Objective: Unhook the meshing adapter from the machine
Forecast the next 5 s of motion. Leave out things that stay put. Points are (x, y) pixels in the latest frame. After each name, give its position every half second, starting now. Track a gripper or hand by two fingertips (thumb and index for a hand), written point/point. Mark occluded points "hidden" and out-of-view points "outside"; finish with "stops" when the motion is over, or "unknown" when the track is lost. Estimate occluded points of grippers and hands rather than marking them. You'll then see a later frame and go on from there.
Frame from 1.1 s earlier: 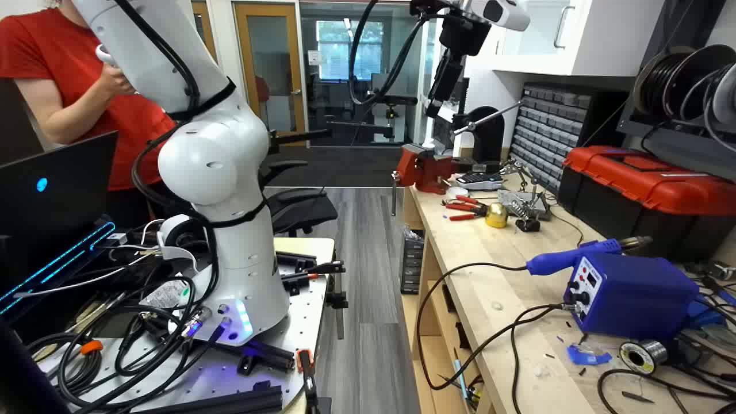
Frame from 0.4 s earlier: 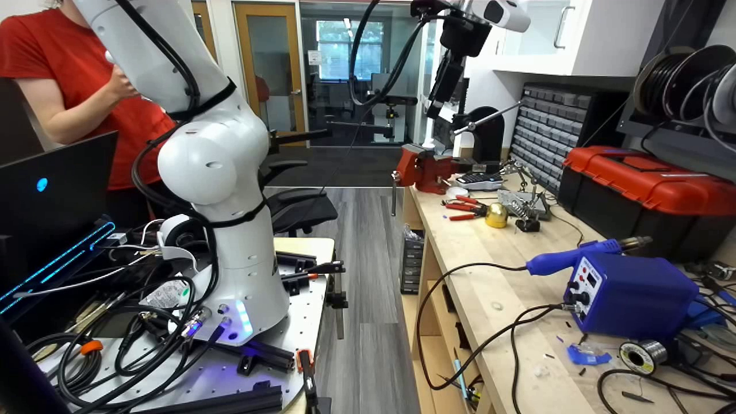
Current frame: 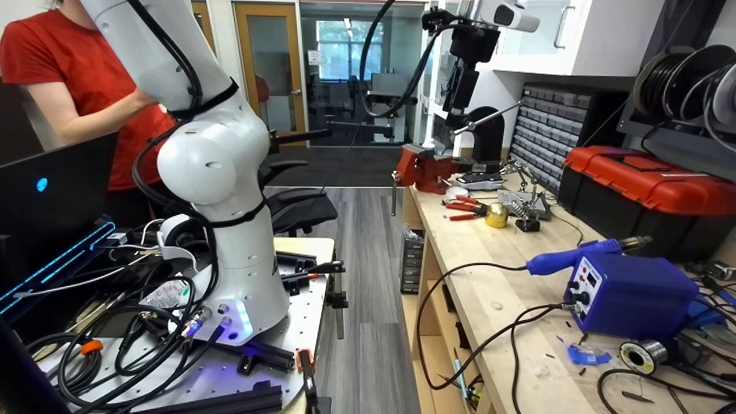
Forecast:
human hand on the left: (146, 85)/(164, 91) (167, 99)/(184, 106) (152, 86)/(169, 90) (128, 66)/(146, 67) (138, 76)/(156, 77) (157, 94)/(175, 95) (101, 53)/(122, 49) (120, 67)/(139, 66) (123, 76)/(142, 74) (126, 85)/(144, 83) (129, 93)/(146, 91)
gripper: (452, 126)/(449, 113) (496, 150)/(485, 138) (525, 166)/(510, 153) (526, 166)/(511, 153) (531, 185)/(516, 170) (553, 211)/(536, 195) (563, 223)/(546, 206) (560, 229)/(544, 211) (557, 248)/(542, 229) (565, 258)/(550, 239) (568, 268)/(554, 247)

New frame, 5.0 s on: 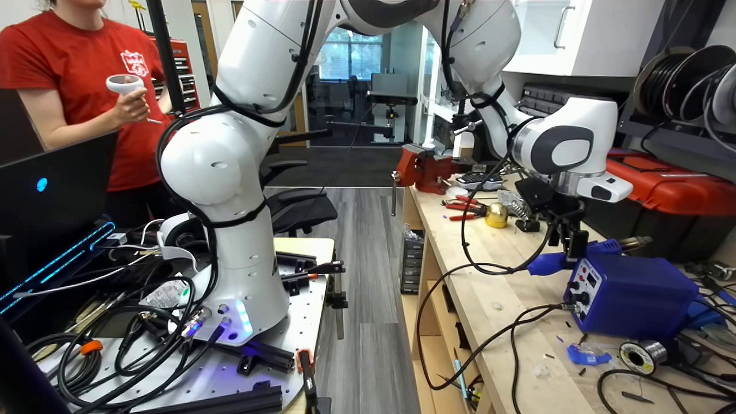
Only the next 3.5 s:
blue hot air gun handpiece: (583, 254) (583, 254) (583, 253) (584, 252) (592, 240) (582, 237) (541, 253) (521, 258)
human hand on the left: (129, 93)/(146, 91) (120, 84)/(137, 81) (112, 74)/(127, 72) (101, 63)/(116, 60) (93, 51)/(110, 47) (102, 50)/(120, 47) (118, 55)/(137, 56) (122, 61)/(140, 59)
gripper: (568, 268)/(554, 247) (567, 270)/(555, 250) (565, 269)/(558, 259) (566, 267)/(559, 257) (576, 250)/(568, 240) (585, 229)/(576, 220) (553, 222)/(544, 214) (539, 230)/(529, 222)

